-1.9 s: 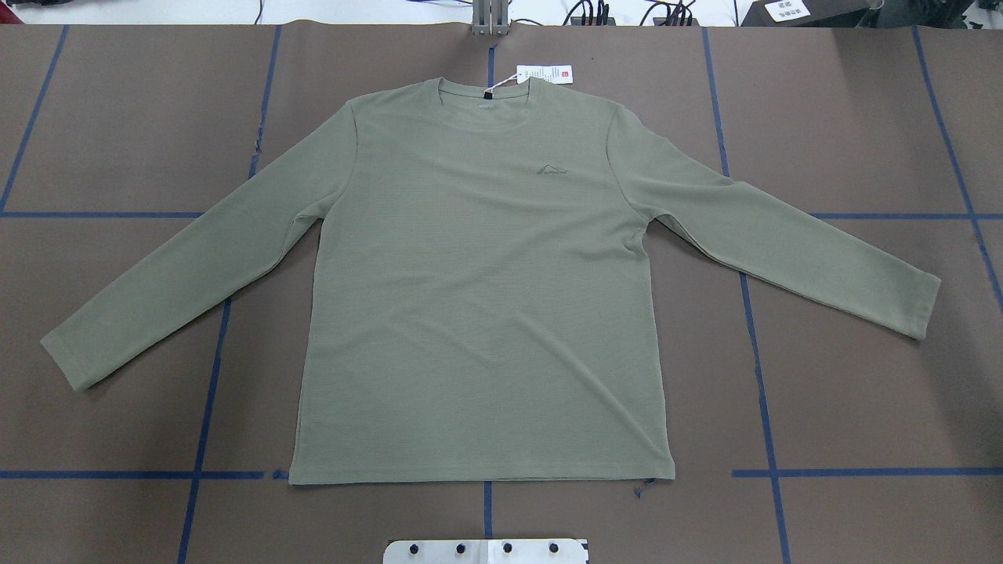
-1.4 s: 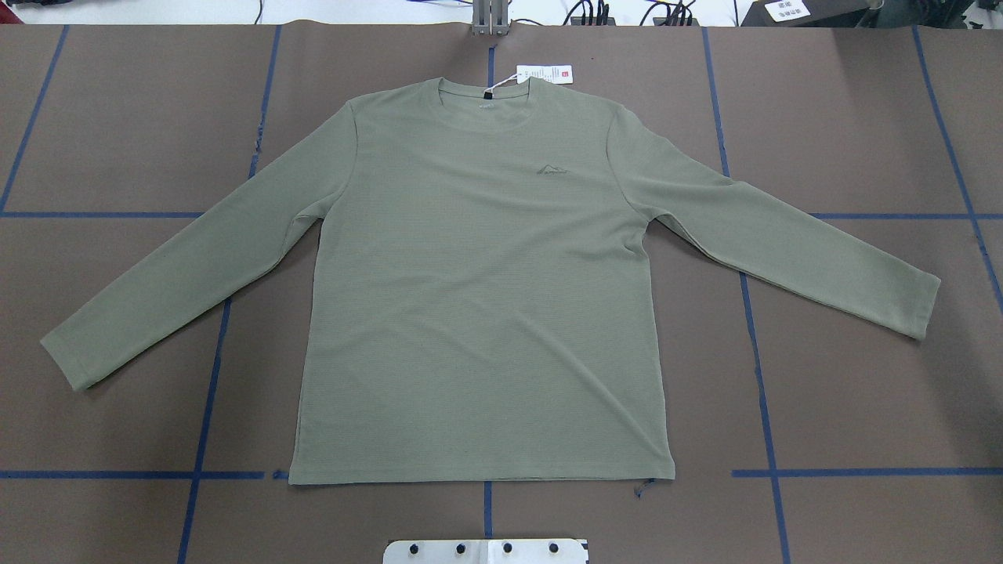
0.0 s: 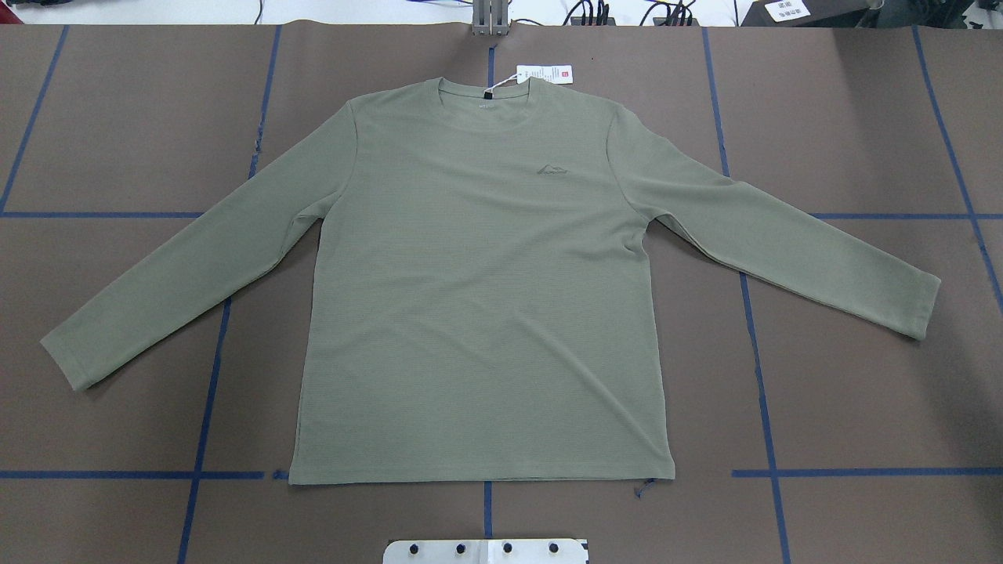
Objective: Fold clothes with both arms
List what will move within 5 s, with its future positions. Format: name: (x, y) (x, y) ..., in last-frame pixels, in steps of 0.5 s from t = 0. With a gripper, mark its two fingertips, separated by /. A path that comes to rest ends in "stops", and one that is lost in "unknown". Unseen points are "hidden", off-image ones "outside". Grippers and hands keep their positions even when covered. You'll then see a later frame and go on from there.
robot's right gripper: outside (979, 226)/outside (924, 254)/(967, 262) (909, 271)/(948, 277) (913, 276)/(951, 282) (912, 278)/(948, 283) (910, 273)/(928, 276) (907, 260)/(908, 260) (892, 223)/(894, 224) (835, 133)/(837, 133) (667, 53)/(669, 53)

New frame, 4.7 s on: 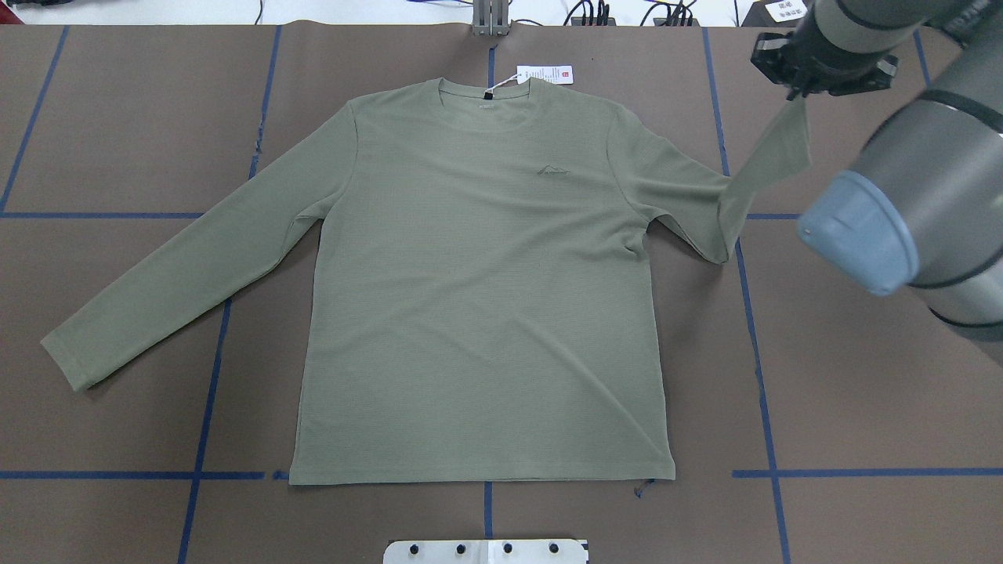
green long-sleeve shirt: (473, 276) (462, 278) (454, 280) stops
robot's left gripper: outside outside outside outside outside outside outside (1, 197)/(52, 227) (42, 299)/(90, 332) (58, 353)/(106, 384) (50, 370)/(92, 399)
robot's right gripper: (792, 96)/(795, 97) (582, 46)/(584, 46) (444, 69)/(446, 70) (373, 99)/(375, 100) (340, 103)/(369, 117) (372, 27)/(437, 50) outside (863, 40)/(930, 26) (983, 101)/outside (996, 105)/outside (996, 105)/outside

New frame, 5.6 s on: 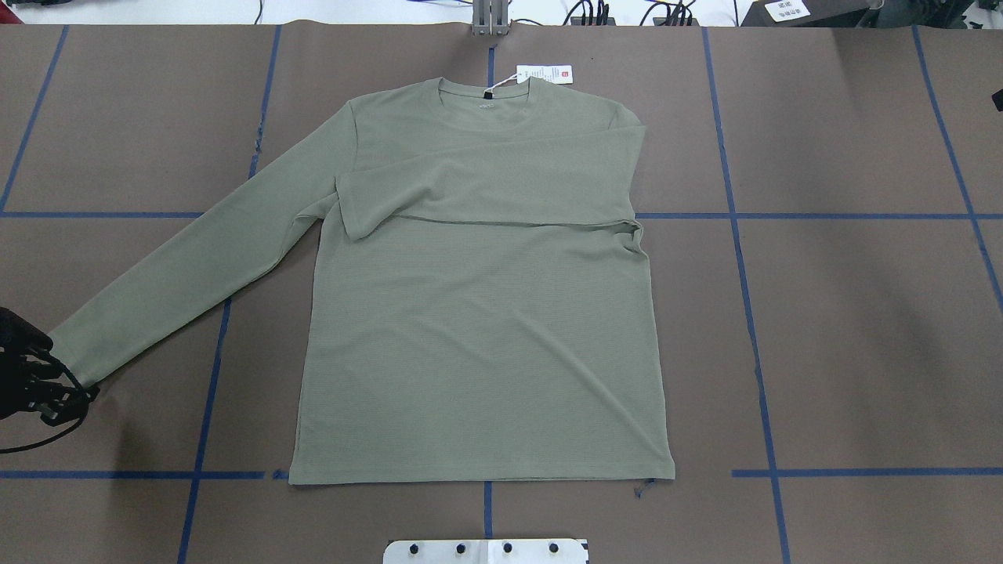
green long-sleeve shirt: (451, 284) (451, 284) (457, 283) (465, 281) (474, 281) (480, 283) stops
robot's left gripper: (62, 372)/(96, 395) (78, 380)/(86, 385) (94, 352)/(95, 352) (140, 215)/(141, 216) (272, 105)/(273, 105) (441, 84)/(443, 84) (554, 160)/(555, 160) (589, 219)/(590, 219) (595, 225)/(608, 231) (527, 187)/(580, 208) (365, 138)/(419, 164)
robot's right gripper: (997, 105)/outside (997, 105)/outside outside outside outside outside outside outside outside outside (828, 113)/(888, 103)

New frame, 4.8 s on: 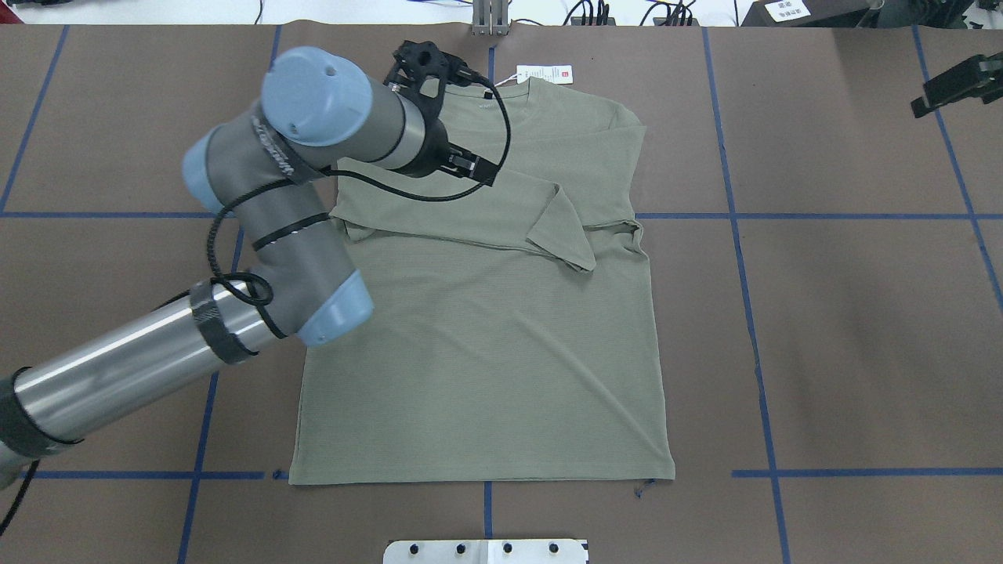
robot's left gripper: (434, 153)/(487, 175) (256, 123)/(308, 155) (176, 124)/(225, 159) (163, 138)/(209, 172) stops
robot's right gripper: (911, 111)/(973, 99) (693, 134)/(757, 130) (559, 171)/(617, 166) (516, 208)/(563, 201) (520, 234)/(559, 224) (523, 240)/(555, 230) (526, 240)/(550, 232) (536, 234)/(537, 234) (601, 195)/(602, 195) (647, 181)/(651, 180) (599, 175)/(641, 162)

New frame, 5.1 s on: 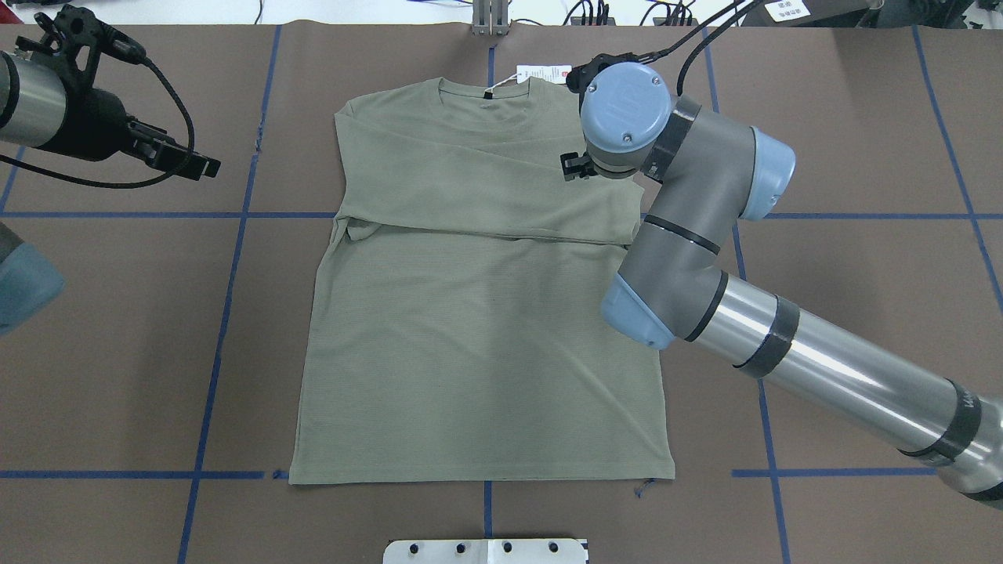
robot's left gripper: (167, 140)/(216, 169) (177, 183)/(233, 193) (209, 302)/(264, 295) (263, 417)/(302, 399) (272, 453)/(309, 435) (288, 462)/(325, 445) (287, 464)/(324, 448) (291, 471)/(325, 457) (302, 471)/(326, 461) (317, 464)/(320, 463) (330, 458)/(332, 457)
robot's right gripper: (589, 174)/(639, 162) (601, 208)/(665, 225) (635, 310)/(688, 340) (637, 369)/(681, 399) (636, 372)/(681, 403) (636, 372)/(681, 403) (634, 374)/(680, 405) (634, 375)/(680, 406) (633, 375)/(679, 407) (626, 390)/(668, 421) (614, 425)/(653, 455)

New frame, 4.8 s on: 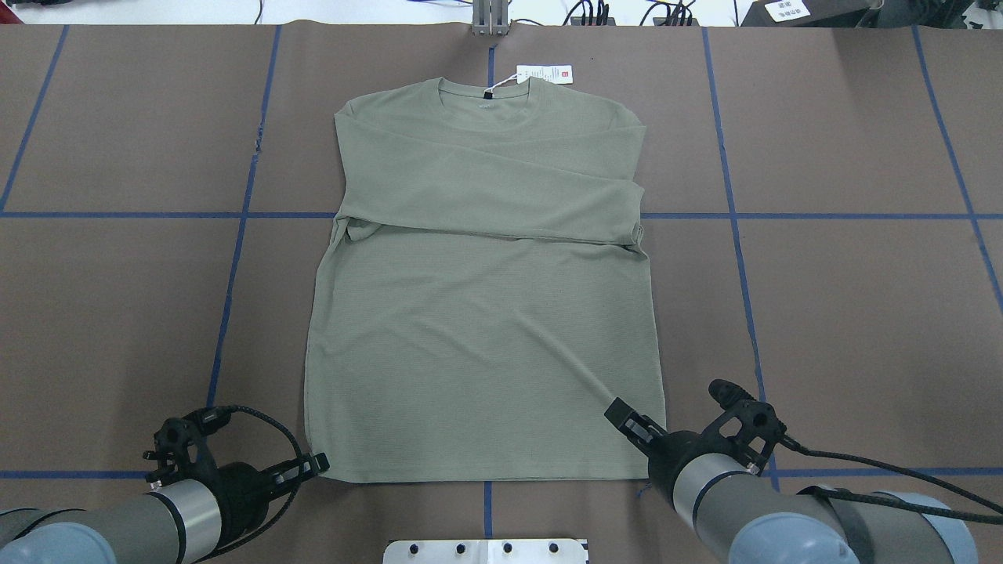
green long-sleeve shirt: (489, 288) (491, 287) (492, 287) (492, 287) (492, 287) (492, 287) (492, 287) (495, 298) (489, 351) (487, 275) (486, 254)
robot's left gripper: (324, 461)/(327, 459) (334, 458)/(336, 457) (335, 458)/(337, 457) (334, 457)/(337, 456) (335, 458)/(337, 457) (334, 458)/(337, 457) (335, 457)/(337, 456) (332, 476)/(335, 474) (279, 463)/(282, 462) (312, 311)/(315, 310) (301, 186)/(305, 186)
robot's right gripper: (615, 409)/(654, 439) (626, 435)/(667, 464) (637, 437)/(678, 462) (638, 441)/(678, 465) (641, 442)/(681, 465) (646, 446)/(670, 460) (655, 449)/(656, 449) (680, 440)/(681, 441) (709, 426)/(710, 427) (671, 318)/(672, 319) (646, 204)/(647, 205)

